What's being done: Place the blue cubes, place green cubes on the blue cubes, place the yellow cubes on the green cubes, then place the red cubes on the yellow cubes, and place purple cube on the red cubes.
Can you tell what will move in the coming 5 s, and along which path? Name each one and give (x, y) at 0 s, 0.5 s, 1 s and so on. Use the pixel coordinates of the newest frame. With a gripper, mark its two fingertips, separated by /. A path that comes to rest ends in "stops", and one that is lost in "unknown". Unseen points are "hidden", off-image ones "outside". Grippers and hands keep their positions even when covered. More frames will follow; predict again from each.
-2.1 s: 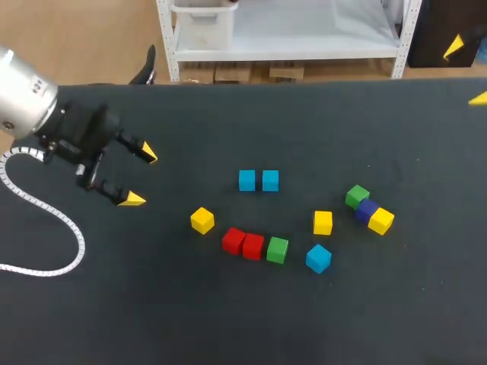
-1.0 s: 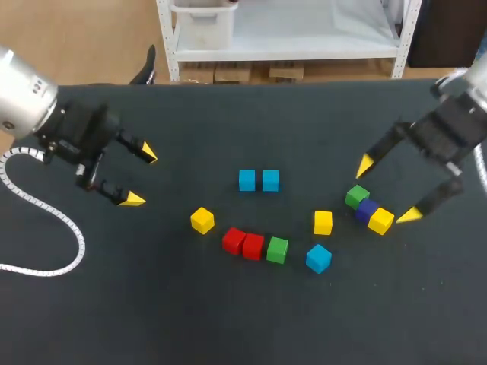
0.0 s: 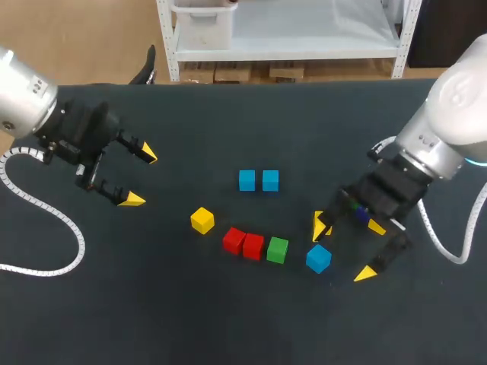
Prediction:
blue cube: (319, 259) (320, 257) (320, 255) (321, 254) (326, 180) (312, 162) (309, 167) (303, 174) (298, 178) stops
robot's right gripper: (353, 278)/(316, 241) (344, 273)/(307, 239) (333, 264)/(311, 246) (331, 254)/(319, 243) (335, 183)/(328, 170) (318, 165)/(316, 152) (316, 171)/(315, 159) (308, 179)/(307, 168) (305, 184)/(304, 173) (303, 183)/(302, 173) (301, 182)/(300, 172)

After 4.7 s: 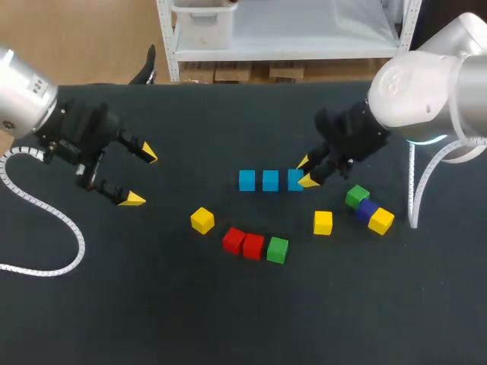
robot's right gripper: (302, 183)/(301, 173) (301, 182)/(299, 172) (300, 183)/(299, 173) (301, 184)/(299, 173) (301, 183)/(300, 173) (301, 183)/(299, 172) (301, 190)/(299, 162) (341, 174)/(333, 144) (375, 184)/(351, 149) (398, 187)/(366, 155) (384, 195)/(352, 163)

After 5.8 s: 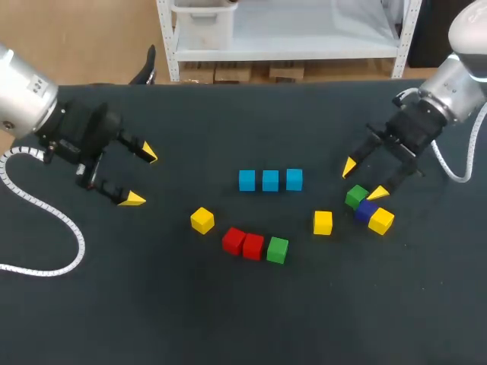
green cube: (357, 197) (357, 197) (357, 197) (357, 197) (357, 196) (357, 189) (341, 167) (318, 156) (298, 158) (288, 164) (285, 165)
robot's right gripper: (366, 198)/(344, 178) (366, 199)/(345, 181) (364, 199)/(347, 184) (366, 200)/(349, 187) (365, 200)/(349, 188) (364, 192)/(352, 182) (348, 165)/(341, 155) (319, 156)/(316, 145) (296, 161)/(294, 149) (287, 166)/(286, 154) (284, 168)/(283, 156)

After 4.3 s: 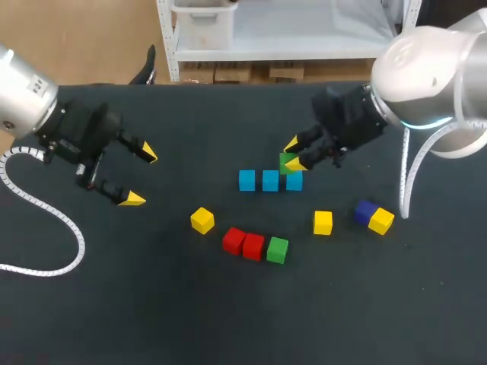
robot's right gripper: (289, 166)/(288, 154) (283, 167)/(283, 155) (285, 169)/(284, 157) (285, 171)/(284, 159) (285, 172)/(284, 160) (284, 172)/(283, 160) (284, 172)/(283, 161) stops

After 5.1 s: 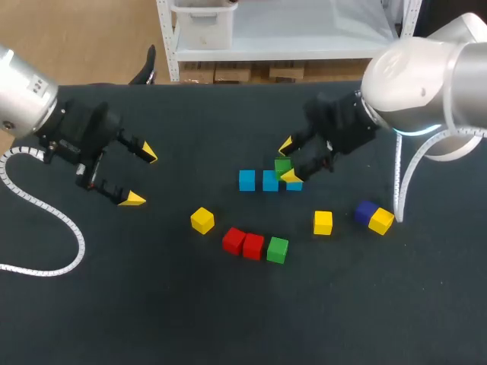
robot's left gripper: (153, 160)/(142, 200) (153, 160)/(142, 200) (153, 160)/(142, 200) (153, 160)/(142, 200) (159, 162)/(146, 202) (228, 191)/(207, 234) (284, 218)/(262, 260) (297, 226)/(279, 267) (293, 231)/(277, 270) (287, 241)/(279, 260) (284, 240)/(276, 257)
robot's right gripper: (285, 178)/(283, 154) (325, 162)/(324, 131) (381, 153)/(378, 120) (399, 156)/(389, 122) stops

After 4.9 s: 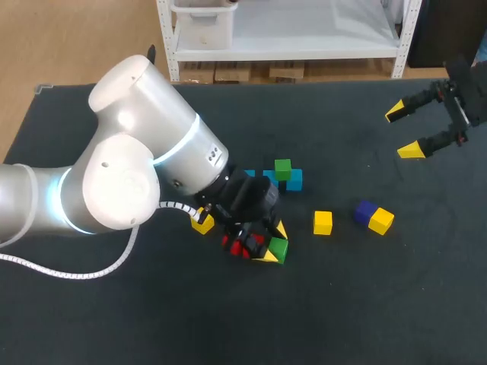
green cube: (278, 250) (280, 244) (267, 215) (255, 184) (251, 171) (255, 167) (258, 168) stops
robot's left gripper: (283, 238)/(275, 258) (287, 240)/(281, 254) (273, 202)/(271, 216) (255, 176)/(254, 189) (254, 162)/(253, 175) (258, 157)/(256, 169) (262, 158)/(261, 170) stops

